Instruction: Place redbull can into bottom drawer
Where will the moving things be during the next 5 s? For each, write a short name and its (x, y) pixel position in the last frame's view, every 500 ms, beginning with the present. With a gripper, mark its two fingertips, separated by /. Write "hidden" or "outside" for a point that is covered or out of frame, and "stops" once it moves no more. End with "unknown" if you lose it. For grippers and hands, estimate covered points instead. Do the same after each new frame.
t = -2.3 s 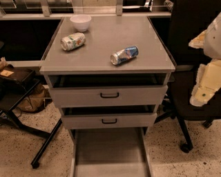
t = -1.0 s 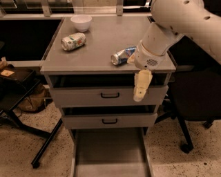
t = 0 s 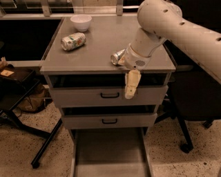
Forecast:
blue and silver Red Bull can: (124, 55) (124, 55) (124, 55) (124, 55) (124, 55) (124, 55) (124, 55) (127, 56) (132, 53) (137, 46) (142, 46)
robot gripper with yellow fingers: (128, 97)/(119, 63) (128, 83)/(118, 49) (128, 71)/(120, 37) (127, 66)/(118, 34) (128, 66)/(119, 37) (128, 68)/(120, 42) (127, 68)/(119, 46) (126, 67)/(121, 50) (127, 61)/(124, 48) (130, 54)/(127, 41) (133, 55)/(130, 40)

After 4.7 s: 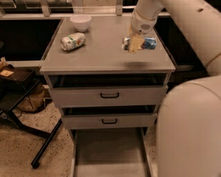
blue and silver Red Bull can: (139, 44) (141, 54) (138, 80) (130, 104) (129, 106) (127, 128) (124, 150) (122, 154) (118, 153) (111, 148) (107, 141)
robot gripper with yellow fingers: (132, 52)/(129, 39) (132, 63)/(129, 48) (129, 89)/(126, 72) (123, 112)/(119, 96) (122, 115)/(118, 99) (119, 135)/(117, 118) (117, 155)/(116, 140) (115, 160)/(115, 144) (112, 159)/(111, 144) (104, 152)/(105, 139) (100, 145)/(102, 133)

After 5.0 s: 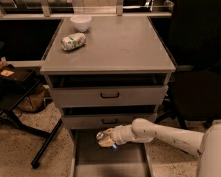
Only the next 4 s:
blue and silver Red Bull can: (107, 141) (104, 144) (101, 149) (98, 153) (97, 156) (98, 157) stops
robot gripper with yellow fingers: (100, 145)/(102, 133) (98, 147)/(99, 136) (94, 152)/(96, 142) (91, 156)/(94, 146) (90, 159)/(93, 149) (90, 160)/(94, 150) (90, 161)/(94, 151) (90, 161)/(94, 150) (90, 161)/(95, 149)

